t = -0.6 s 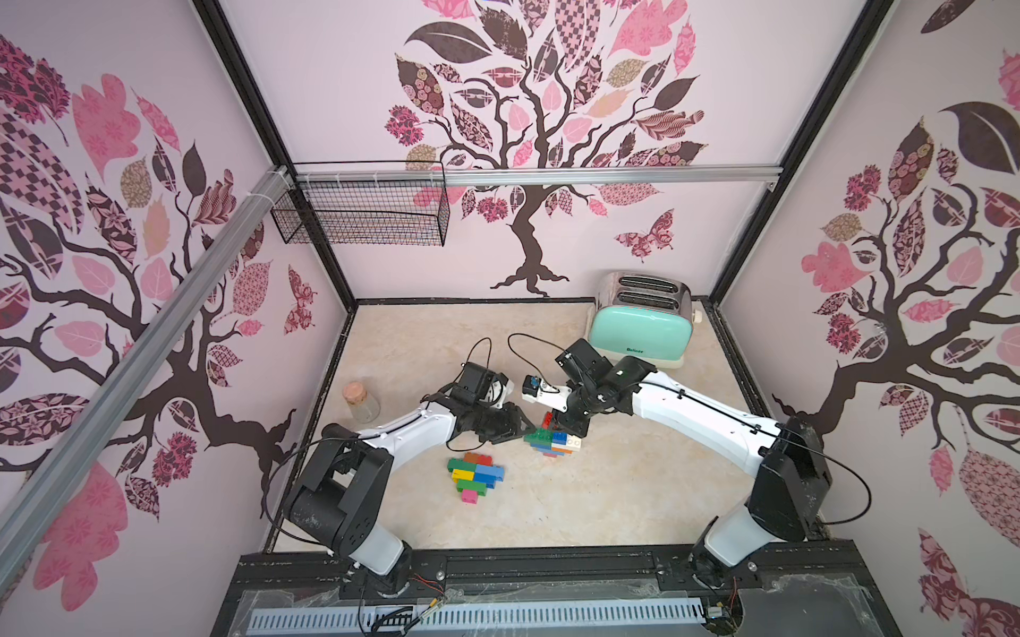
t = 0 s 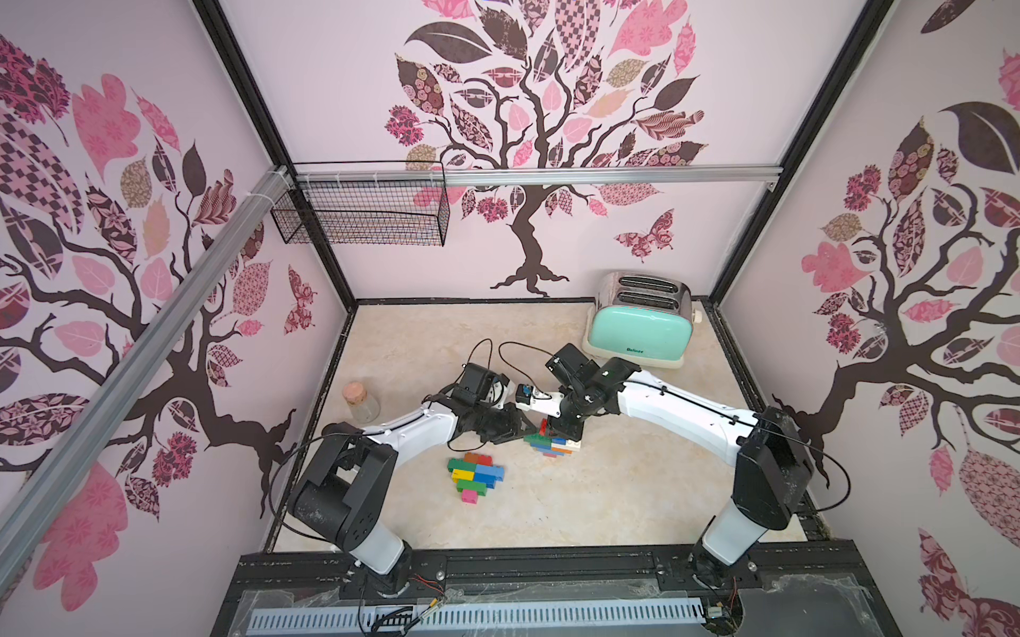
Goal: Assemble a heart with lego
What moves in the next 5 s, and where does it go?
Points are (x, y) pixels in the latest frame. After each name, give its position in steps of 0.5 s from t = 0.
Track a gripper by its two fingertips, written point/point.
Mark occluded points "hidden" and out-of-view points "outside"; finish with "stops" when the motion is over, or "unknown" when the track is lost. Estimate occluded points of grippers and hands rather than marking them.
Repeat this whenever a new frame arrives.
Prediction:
robot's left gripper: (524, 434)/(534, 430) (526, 434)/(535, 430) (525, 435)/(536, 430) (524, 435)/(535, 430) (510, 428)/(521, 422) (511, 429)/(522, 423) (509, 433)/(521, 427) (509, 432)/(520, 426) (507, 434)/(518, 428) stops
robot's right gripper: (546, 434)/(549, 421) (548, 437)/(550, 425) (549, 437)/(551, 424) (549, 436)/(550, 424) (548, 438)/(550, 425) (549, 440)/(550, 426) (548, 440)/(548, 427) (545, 440)/(546, 427) (559, 458)/(560, 439) (561, 452)/(563, 434) (559, 439)/(560, 421)

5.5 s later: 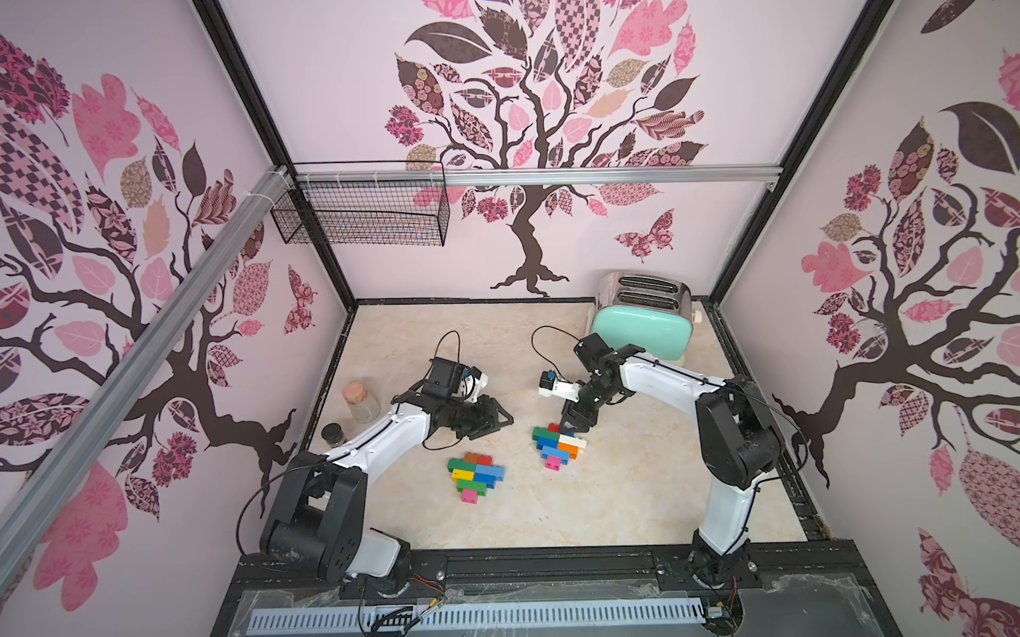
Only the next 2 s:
robot's left gripper: (500, 426)/(512, 420) (460, 406)/(479, 397) (379, 390)/(418, 380) (381, 399)/(416, 391) (377, 387)/(415, 378)
robot's right gripper: (560, 431)/(563, 413) (588, 394)/(605, 375) (629, 387)/(665, 380) (662, 378)/(698, 383) (648, 378)/(685, 380)

